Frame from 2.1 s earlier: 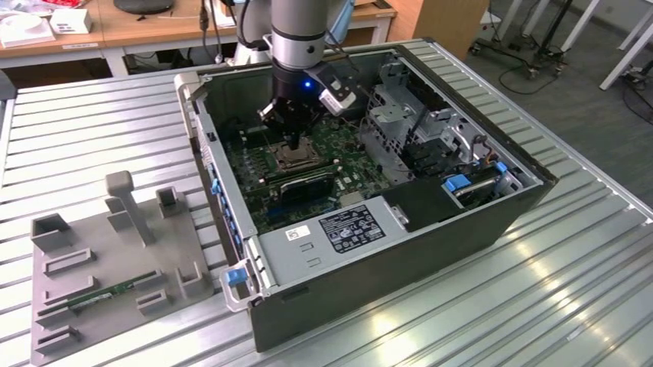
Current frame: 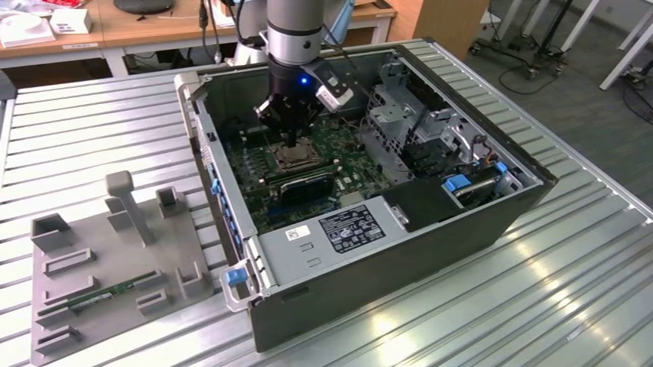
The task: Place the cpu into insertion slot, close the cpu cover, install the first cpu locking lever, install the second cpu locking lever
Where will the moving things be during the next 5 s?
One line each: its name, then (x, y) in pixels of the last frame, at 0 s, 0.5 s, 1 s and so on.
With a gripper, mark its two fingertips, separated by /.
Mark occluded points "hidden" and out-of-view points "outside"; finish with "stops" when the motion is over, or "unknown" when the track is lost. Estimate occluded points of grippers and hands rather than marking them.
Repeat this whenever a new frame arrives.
gripper: (290, 146)/(290, 146) (290, 143)/(290, 143) (290, 142)/(290, 143) (290, 143)/(290, 143) (287, 143)/(286, 144) (282, 145)/(282, 145) (278, 146)/(278, 146) (275, 147)/(274, 147) (271, 148)/(271, 148) stops

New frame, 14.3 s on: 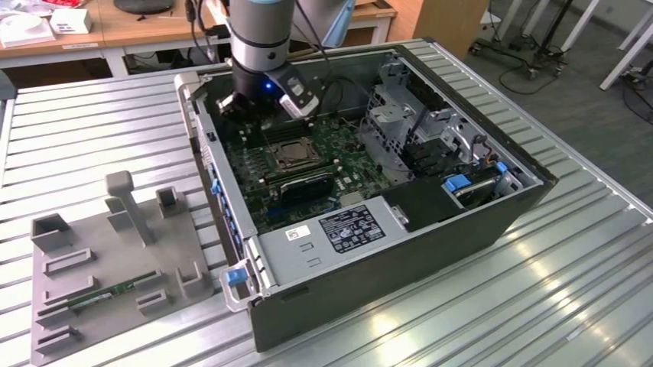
metal cpu locking lever: (265, 137) (266, 135) (268, 134) (269, 132) (271, 131) (281, 132) stops
gripper: (256, 133)/(256, 133) (255, 131)/(255, 131) (257, 131)/(256, 131) (261, 130)/(261, 130) (267, 128)/(266, 129) (272, 127)/(271, 127) (276, 126)/(276, 126) stops

